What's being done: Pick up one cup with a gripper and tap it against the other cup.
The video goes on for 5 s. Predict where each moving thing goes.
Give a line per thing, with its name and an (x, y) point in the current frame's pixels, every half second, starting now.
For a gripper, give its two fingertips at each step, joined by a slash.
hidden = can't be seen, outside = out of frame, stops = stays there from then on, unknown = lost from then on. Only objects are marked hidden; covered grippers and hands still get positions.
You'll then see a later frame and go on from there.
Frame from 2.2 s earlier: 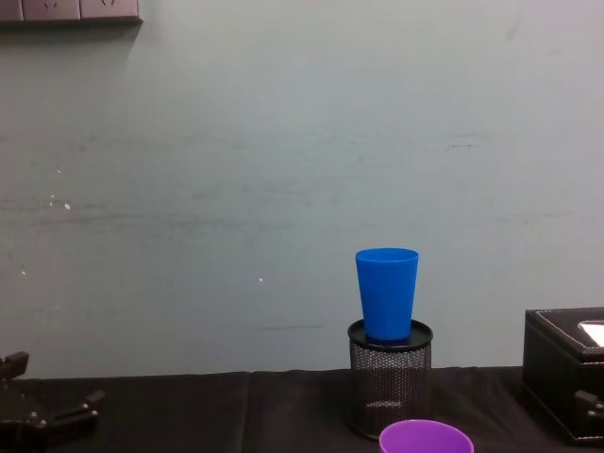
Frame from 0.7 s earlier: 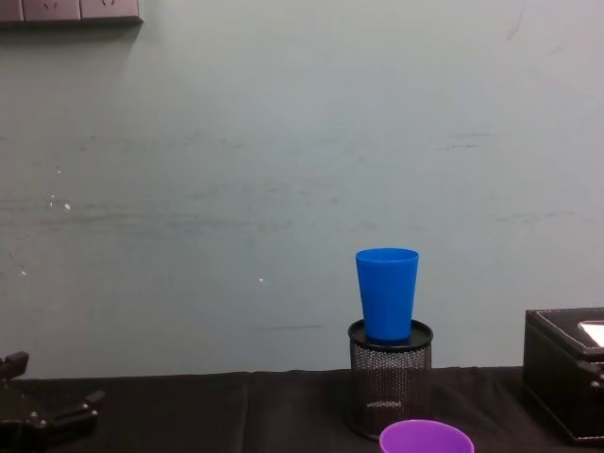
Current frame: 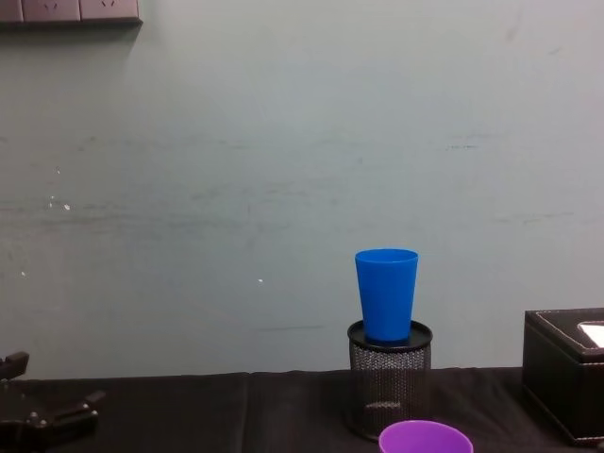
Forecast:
purple plastic cup: (427, 442) (427, 442) (426, 441) (426, 441) (428, 427) (437, 361) (435, 323) stops
robot's right gripper: outside outside/(510, 451) outside/(451, 438) outside/(427, 429) outside/(425, 425) (392, 345)/(436, 319) (384, 287)/(428, 269) stops

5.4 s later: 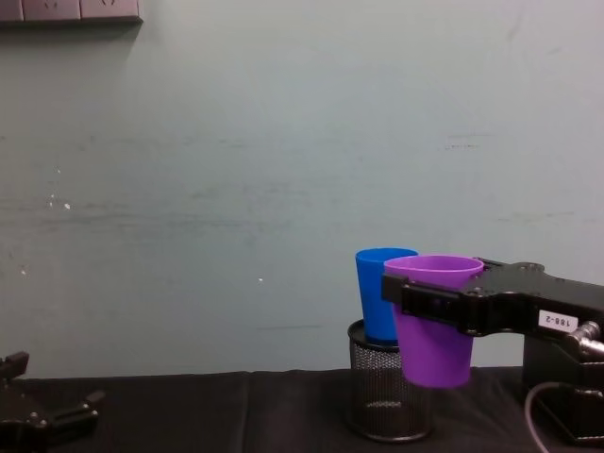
purple plastic cup: (434, 318) (435, 318) (435, 319) (425, 316) (413, 312) (401, 308) (400, 297) (399, 287) stops
blue plastic cup: (387, 293) (387, 293) (387, 293) (387, 293) (387, 293) (387, 293) (385, 284) stops
black mesh pen holder: (390, 380) (390, 380) (390, 380) (390, 380) (390, 380) (390, 380) (390, 372) stops
robot's right gripper: (385, 286)/(429, 268) (385, 286)/(429, 268) (385, 286)/(429, 268) (386, 283)/(428, 270) (371, 293)/(410, 281) (363, 279)/(401, 268) (361, 271)/(399, 261) (362, 260)/(400, 250) stops

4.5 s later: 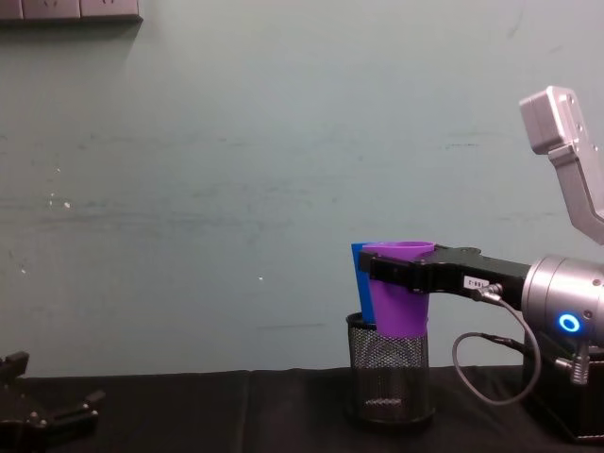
purple plastic cup: (399, 287) (399, 287) (399, 287) (399, 287) (399, 287) (399, 287) (398, 288) (396, 291) (396, 296) (401, 303) (407, 332)
robot's right gripper: (362, 260)/(400, 251) (363, 260)/(400, 251) (363, 260)/(400, 251) (363, 260)/(400, 251) (363, 260)/(400, 251) (363, 260)/(400, 251) (363, 260)/(400, 251) (355, 262)/(393, 252) (356, 266)/(395, 256) (359, 273)/(399, 261) (360, 287)/(403, 271)

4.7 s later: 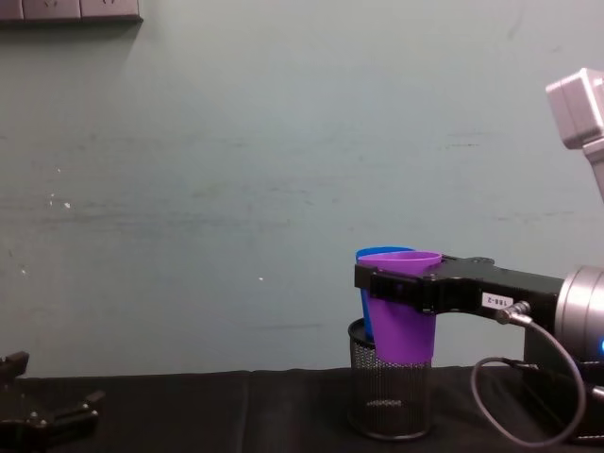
purple plastic cup: (402, 306) (411, 350) (413, 384) (415, 417) (419, 438) (425, 440) stops
robot's right gripper: (359, 275)/(399, 262) (361, 316)/(407, 297) (369, 402)/(420, 377) (370, 448)/(422, 422) (360, 451)/(430, 418) (362, 397)/(434, 361) (408, 337)/(482, 312) (495, 352)/(571, 335) (496, 381)/(570, 363) stops

